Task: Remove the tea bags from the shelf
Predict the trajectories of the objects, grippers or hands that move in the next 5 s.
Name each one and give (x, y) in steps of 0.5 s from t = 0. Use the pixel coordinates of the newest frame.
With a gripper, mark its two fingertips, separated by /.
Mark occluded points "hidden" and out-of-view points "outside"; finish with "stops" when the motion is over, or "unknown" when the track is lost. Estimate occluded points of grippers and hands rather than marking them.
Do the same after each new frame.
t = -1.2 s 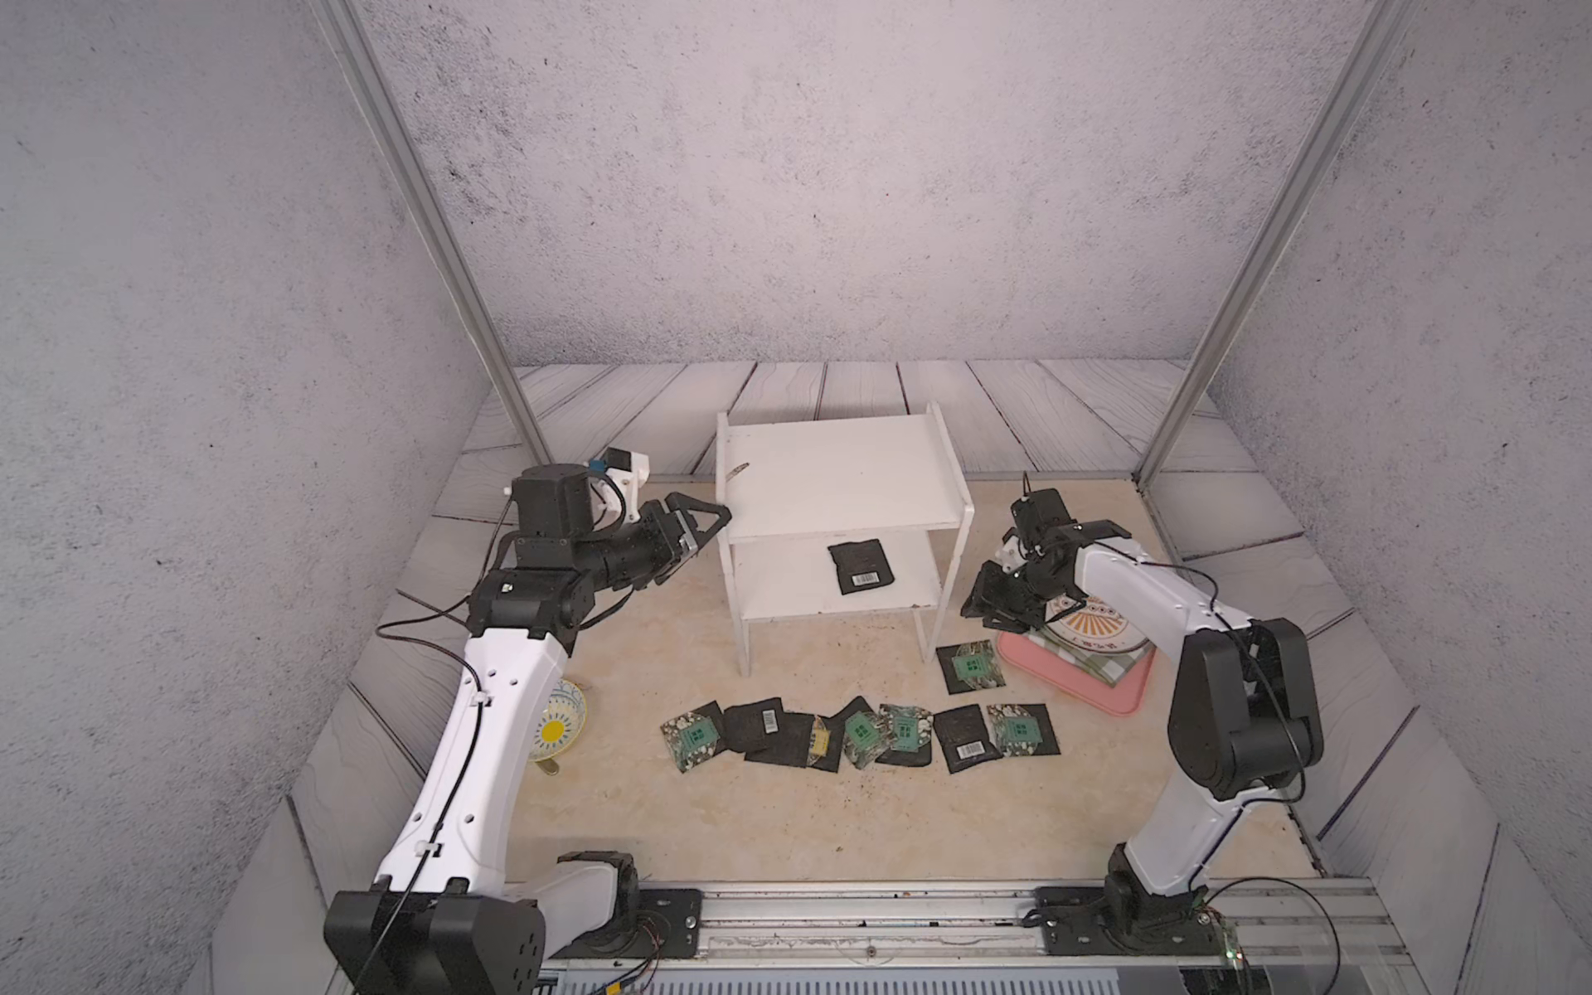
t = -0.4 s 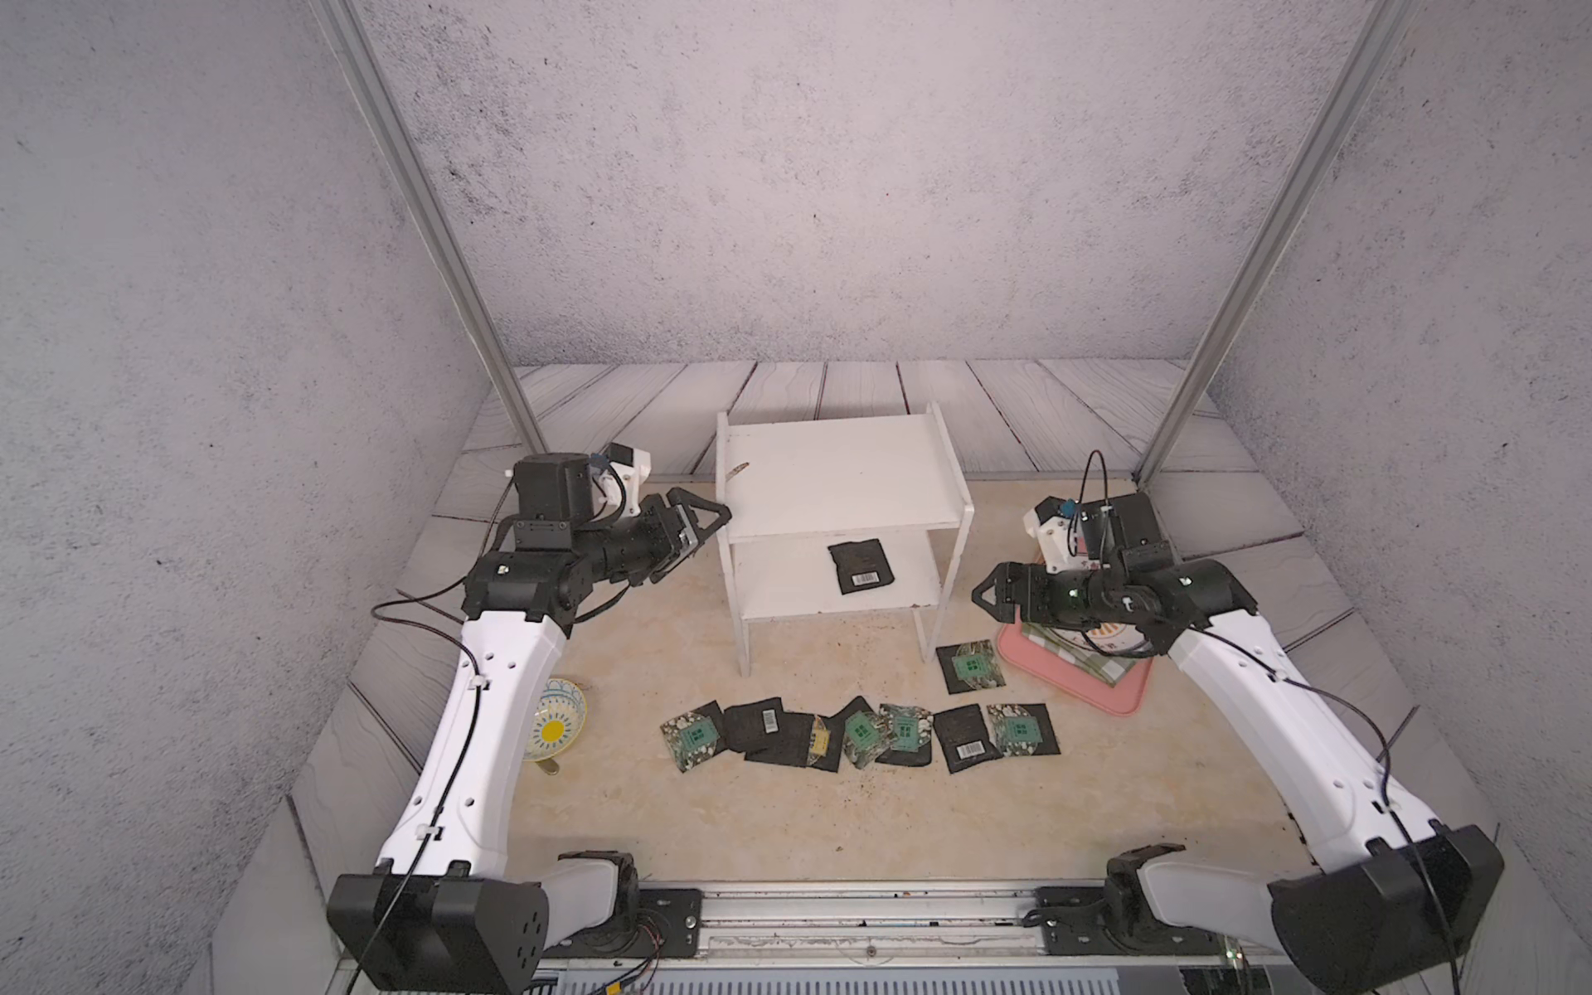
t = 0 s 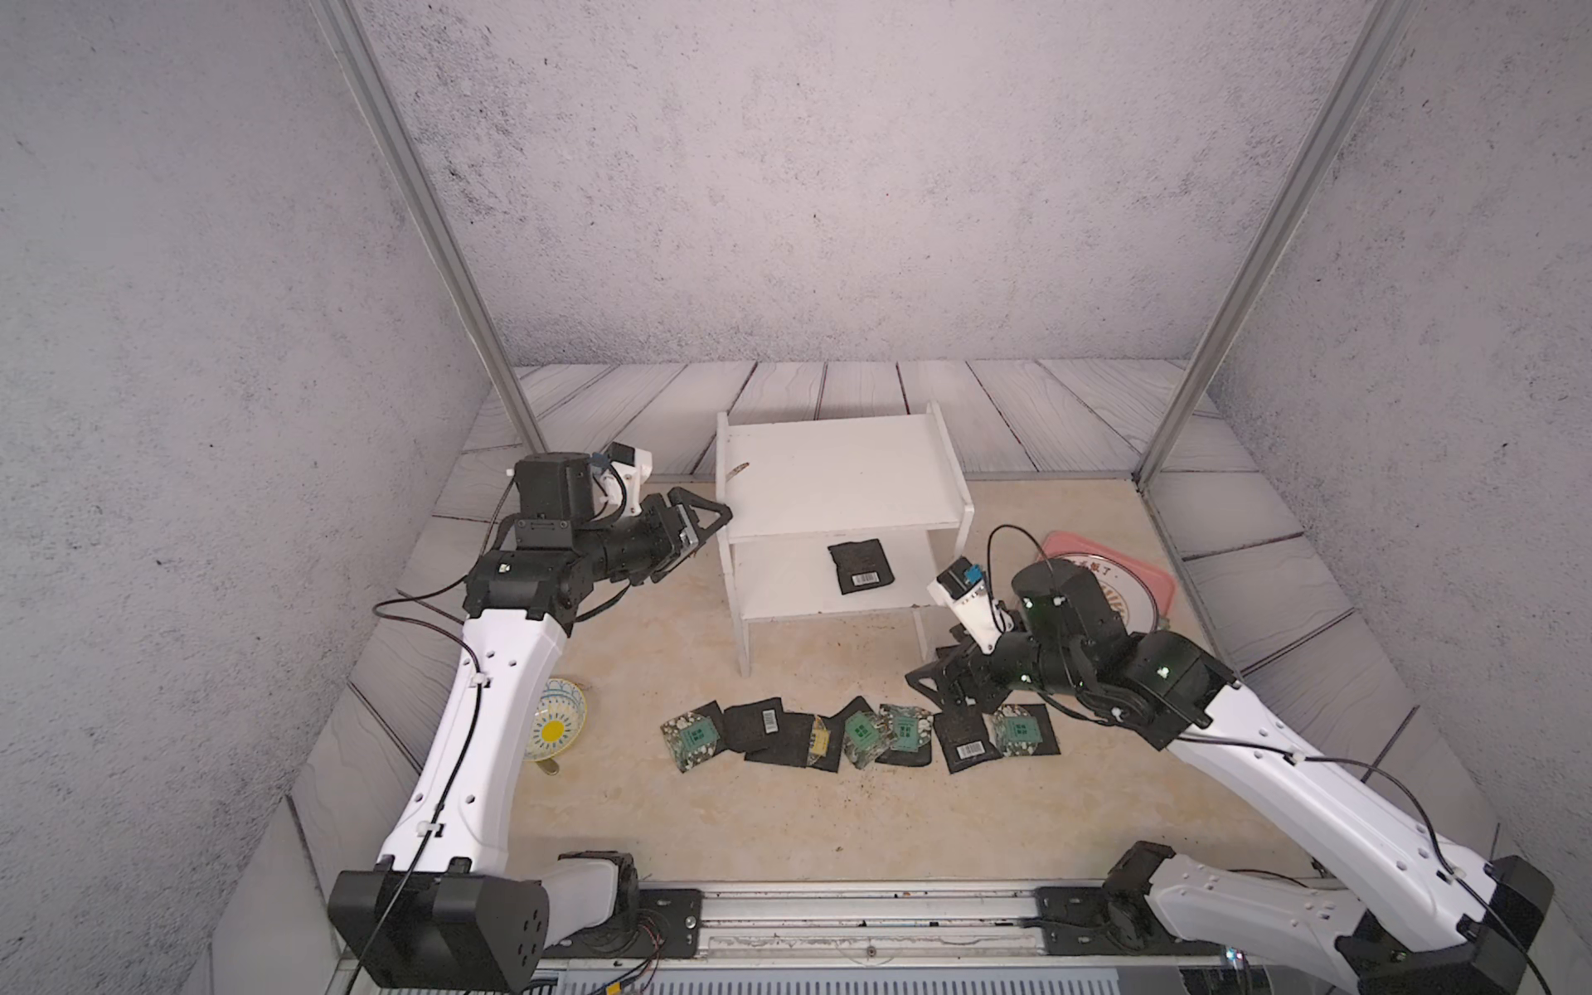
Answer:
black tea bag with barcode: (861, 565) (861, 565) (861, 565) (861, 565) (862, 569) (864, 580) (860, 601) (850, 629) (840, 656) stops
robot's right gripper: (909, 678)/(952, 635) (872, 691)/(898, 621) (845, 638)/(870, 575) (839, 630)/(861, 568) (834, 630)/(855, 575) (841, 628)/(856, 592) (853, 629)/(860, 610) (864, 631)/(866, 626) (861, 634)/(870, 614) (860, 659)/(882, 634) (849, 676)/(876, 656)

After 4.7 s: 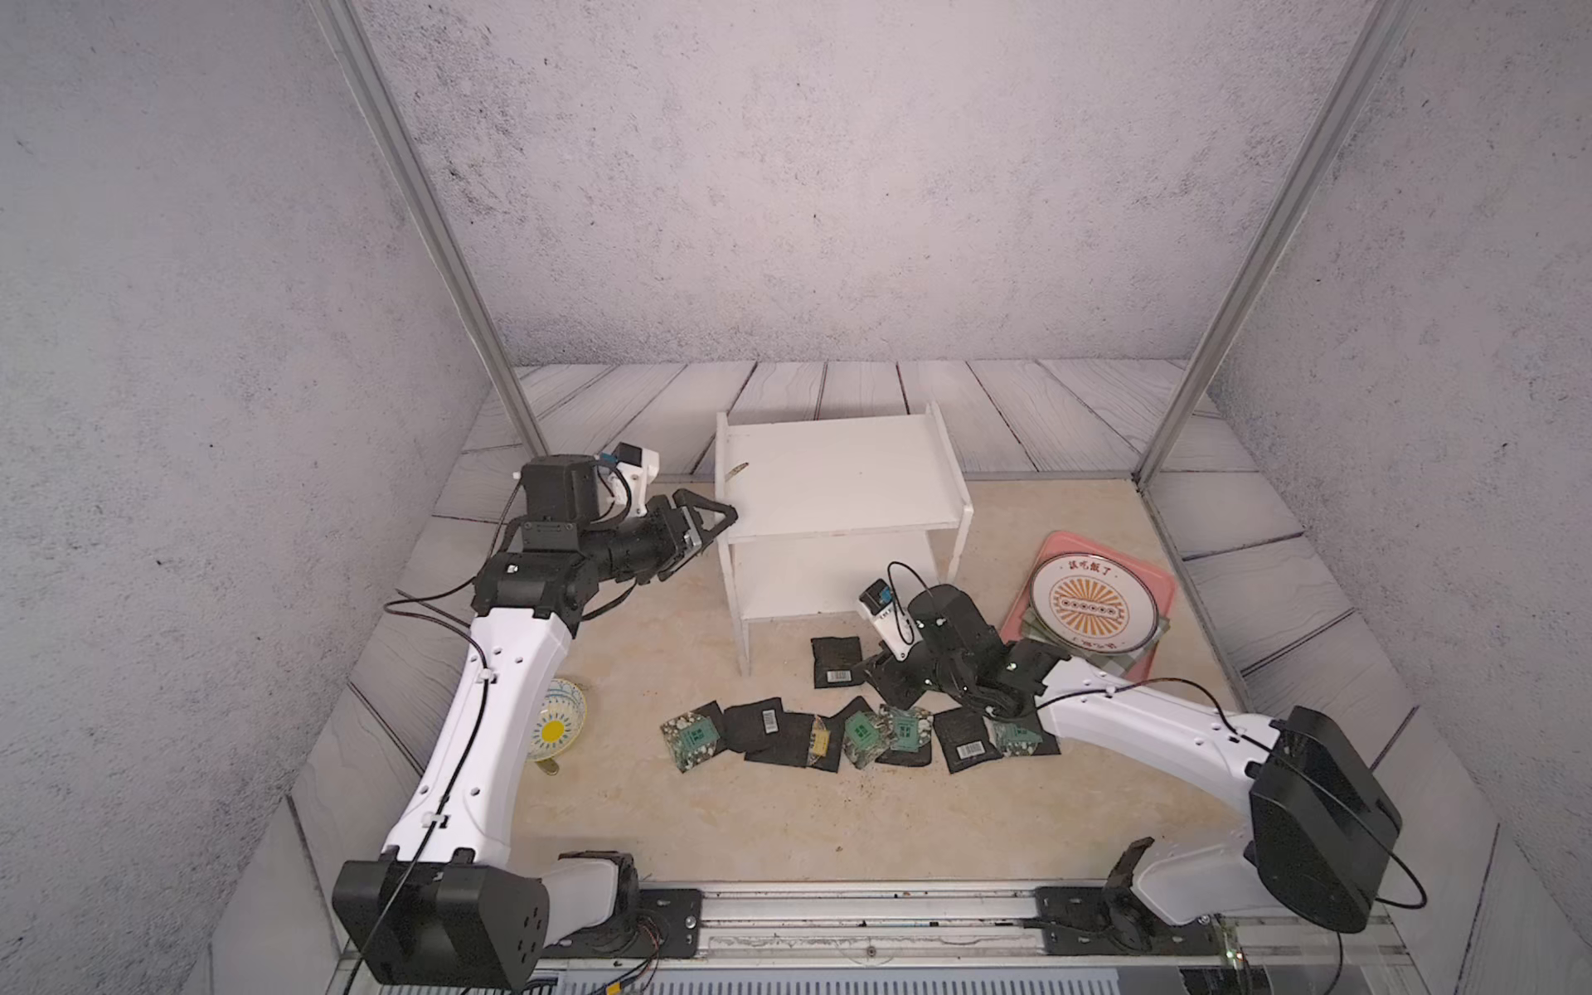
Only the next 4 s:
robot's left gripper: (709, 537)/(734, 515) (712, 533)/(733, 515) (714, 532)/(734, 515) (700, 530)/(732, 503) (661, 557)/(713, 530) (613, 616)/(677, 588) (584, 592)/(654, 573) (584, 613)/(650, 603) (598, 614)/(661, 607)
robot's right gripper: (856, 670)/(881, 648) (846, 678)/(871, 661) (836, 665)/(856, 654) (853, 649)/(878, 632) (883, 637)/(921, 610) (969, 588)/(1032, 569) (1054, 536)/(1122, 546) (1086, 575)/(1156, 591) (1070, 618)/(1136, 633)

